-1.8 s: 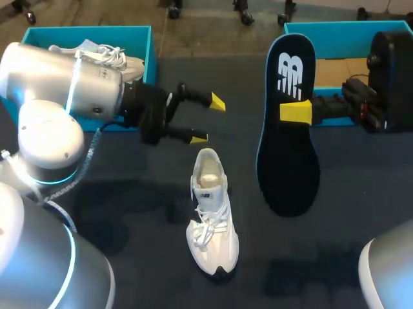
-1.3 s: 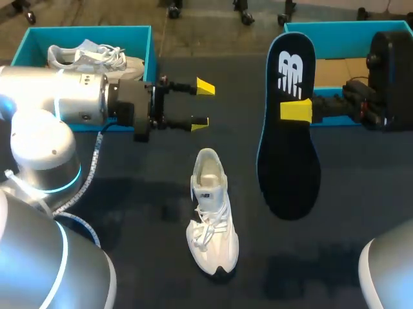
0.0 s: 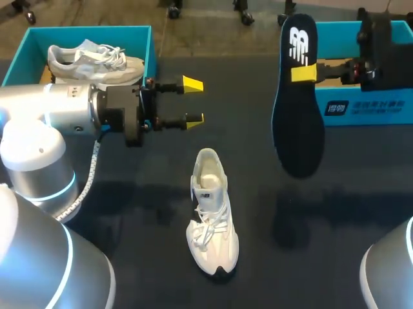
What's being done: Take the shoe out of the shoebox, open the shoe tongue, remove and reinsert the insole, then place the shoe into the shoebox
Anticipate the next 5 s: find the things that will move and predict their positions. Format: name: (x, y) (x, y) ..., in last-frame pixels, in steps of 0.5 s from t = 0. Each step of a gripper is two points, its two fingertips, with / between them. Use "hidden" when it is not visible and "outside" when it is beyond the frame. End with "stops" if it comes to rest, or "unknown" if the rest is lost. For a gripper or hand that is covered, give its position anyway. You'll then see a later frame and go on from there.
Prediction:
black and blue insole: (298, 98) (292, 97) (283, 94) (263, 95) (253, 99) (247, 100) (244, 100) (241, 100) (242, 96) (243, 95) (231, 96)
robot's left gripper: (202, 89)/(203, 117) (202, 89)/(203, 117) (202, 88)/(203, 117) (202, 88)/(203, 117) (212, 84)/(212, 112) (217, 86)/(216, 114) (232, 85)/(229, 108) (236, 87)/(235, 101) (239, 91)/(238, 97) (240, 94)/(240, 96) (231, 94)/(230, 96)
robot's right gripper: (292, 77)/(291, 77) (285, 75)/(285, 75) (277, 72)/(276, 72) (256, 68)/(256, 69) (243, 77)/(243, 78) (238, 77)/(238, 78) (234, 76)/(233, 76) (234, 75)/(234, 76) (234, 75)/(233, 76) (234, 75)/(234, 76) (241, 67)/(239, 83)

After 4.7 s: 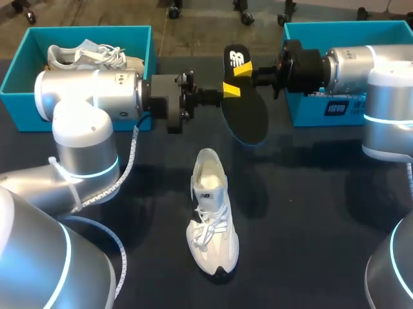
black and blue insole: (243, 96) (223, 96) (203, 95) (197, 89) (195, 81) (194, 74) (192, 79) (193, 92) (198, 102) (203, 104) (205, 105)
robot's left gripper: (239, 94)/(239, 96) (220, 97)/(219, 99) (195, 93)/(195, 96) (196, 88)/(196, 90) (190, 81)/(189, 83) (190, 78)/(189, 80) (189, 78)/(188, 79) (188, 85)/(188, 85) (195, 92)/(195, 90) (200, 92)/(200, 90) (204, 93)/(204, 91)
robot's right gripper: (234, 73)/(234, 77) (248, 66)/(245, 90) (258, 66)/(254, 93) (258, 67)/(255, 93) (258, 67)/(255, 93) (258, 67)/(255, 93) (258, 67)/(255, 93) (258, 67)/(255, 93) (254, 65)/(256, 93) (230, 48)/(248, 76) (205, 43)/(238, 68)

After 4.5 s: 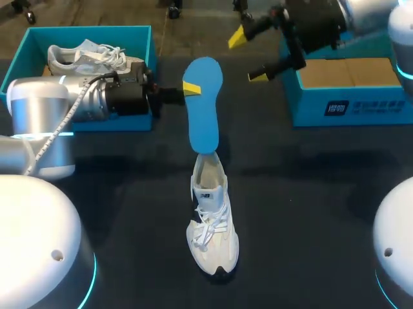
black and blue insole: (203, 104) (205, 105) (207, 106) (207, 106) (207, 106) (207, 106) (207, 106) (207, 106) (205, 102) (198, 84) (196, 77)
robot's left gripper: (200, 92)/(200, 90) (204, 93)/(204, 91) (204, 93)/(204, 91) (204, 93)/(204, 91) (204, 93)/(204, 91) (204, 93)/(204, 91) (204, 93)/(204, 91) (204, 93)/(204, 91) (203, 88)/(203, 86) (195, 73)/(195, 73) (193, 78)/(193, 78)
robot's right gripper: (230, 48)/(248, 76) (205, 43)/(238, 68) (181, 53)/(223, 69) (169, 69)/(213, 74) (175, 66)/(219, 75) (205, 59)/(245, 76) (228, 61)/(259, 83) (237, 73)/(257, 100) (246, 79)/(251, 109) (248, 83)/(246, 114) (248, 82)/(246, 113)

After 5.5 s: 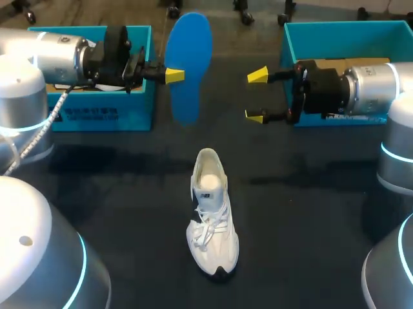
black and blue insole: (188, 67) (187, 66) (187, 78) (187, 87) (191, 85) (195, 83) (195, 85) (195, 86) (195, 88) (200, 88) (201, 88)
robot's left gripper: (184, 73)/(184, 74) (183, 74)/(183, 76) (184, 88)/(184, 90) (183, 84)/(183, 86) (187, 85)/(187, 87) (192, 86)/(192, 86) (193, 84)/(193, 85) (192, 84)/(192, 85) (191, 84)/(191, 85) (196, 85)/(196, 86) (197, 85)/(197, 86)
robot's right gripper: (248, 82)/(246, 113) (248, 81)/(246, 112) (248, 81)/(246, 112) (248, 81)/(246, 112) (246, 83)/(244, 113) (231, 88)/(232, 114) (223, 92)/(226, 115) (218, 91)/(222, 113) (205, 91)/(210, 111) (196, 95)/(199, 106) (198, 95)/(200, 103)

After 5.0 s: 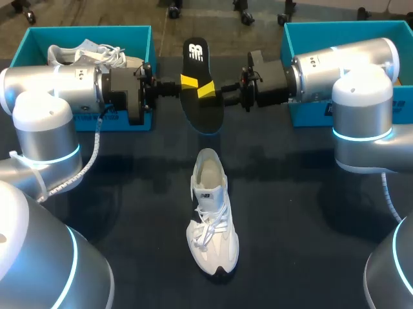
black and blue insole: (201, 88) (201, 88) (201, 89) (205, 91) (208, 92) (212, 92) (217, 96) (223, 102) (220, 107) (216, 116) (211, 124)
robot's left gripper: (197, 85)/(197, 86) (197, 85)/(197, 87) (197, 85)/(197, 87) (185, 76)/(185, 96) (179, 70)/(176, 101) (164, 62)/(155, 99) (169, 69)/(155, 105) (168, 72)/(160, 104) (164, 107)/(159, 136) (168, 123)/(159, 152) (174, 138)/(164, 165)
robot's right gripper: (198, 95)/(200, 103) (199, 97)/(200, 102) (200, 99)/(200, 100) (205, 99)/(205, 100) (208, 100)/(208, 101) (213, 102)/(214, 103) (218, 106)/(218, 107) (223, 113)/(224, 114) (219, 125)/(219, 125) (217, 130)/(217, 131) (210, 142)/(210, 142)

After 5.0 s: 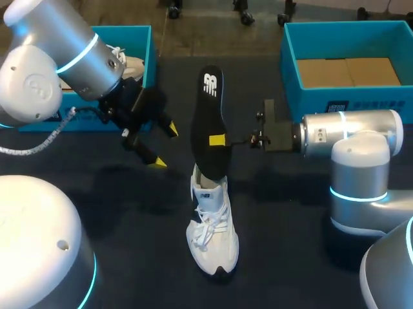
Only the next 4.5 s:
robot's left gripper: (174, 138)/(164, 165) (176, 144)/(166, 172) (172, 159)/(164, 186) (174, 158)/(166, 184) (180, 163)/(171, 190) (183, 160)/(176, 186) (184, 165)/(180, 193) stops
robot's right gripper: (210, 142)/(210, 142) (209, 145)/(209, 145) (206, 146)/(206, 145) (206, 145)/(206, 145) (205, 146)/(205, 145) (204, 147)/(205, 146) (207, 146)/(207, 145) (207, 146)/(207, 146) (205, 145)/(205, 144) (204, 148)/(204, 148)

